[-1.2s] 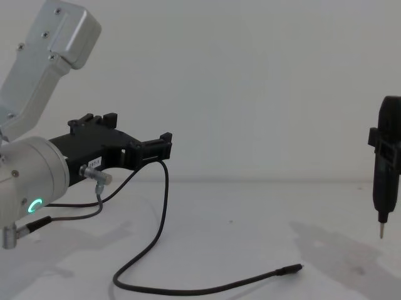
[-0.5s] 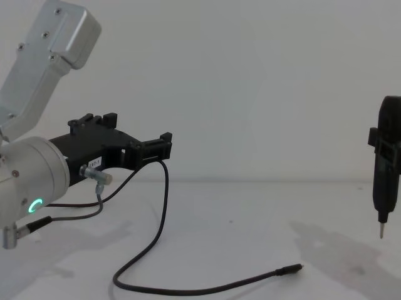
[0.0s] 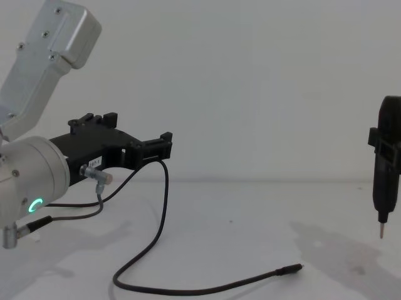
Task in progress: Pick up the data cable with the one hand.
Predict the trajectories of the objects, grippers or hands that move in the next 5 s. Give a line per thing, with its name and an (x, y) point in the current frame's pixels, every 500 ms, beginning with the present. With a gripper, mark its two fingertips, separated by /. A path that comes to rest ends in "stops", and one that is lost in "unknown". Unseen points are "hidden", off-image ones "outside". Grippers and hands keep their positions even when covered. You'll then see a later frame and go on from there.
robot's left gripper: (115, 120)/(167, 140) (121, 120)/(172, 144) (132, 125)/(175, 159) (137, 139)/(170, 184) (142, 162)/(170, 212) (151, 195)/(179, 254) (163, 216)/(193, 279) (179, 231)/(211, 296) (189, 242)/outside (198, 245)/outside (208, 251)/(235, 298)

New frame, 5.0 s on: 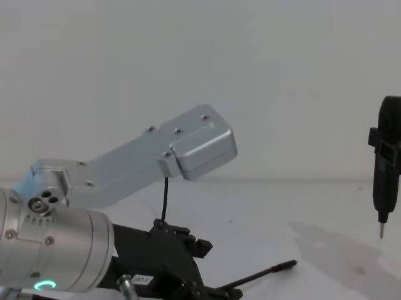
black data cable: (161, 227) (155, 225) (151, 224) (151, 220) (150, 206) (149, 191) (148, 179) (148, 177) stops
black test pen: (387, 163) (387, 163) (387, 163) (386, 157) (381, 128) (376, 99) (370, 75) (358, 66) (346, 58) (336, 52) (329, 49)
robot's left gripper: (208, 251)/(235, 298) (216, 264)/(227, 283) (218, 270)/(221, 275) (219, 262)/(221, 266) (218, 205)/(221, 209) (213, 165)/(216, 169) (211, 153)/(214, 156) (210, 149)/(213, 152) stops
robot's right gripper: (371, 126)/(387, 124) (371, 126)/(387, 124) (371, 126)/(387, 124) (372, 125)/(388, 123) (373, 91)/(389, 91) (369, 50)/(384, 52) (364, 17)/(379, 20) (351, 10)/(365, 13) (338, 6)/(352, 9) (328, 1)/(342, 4) outside/(335, 1)

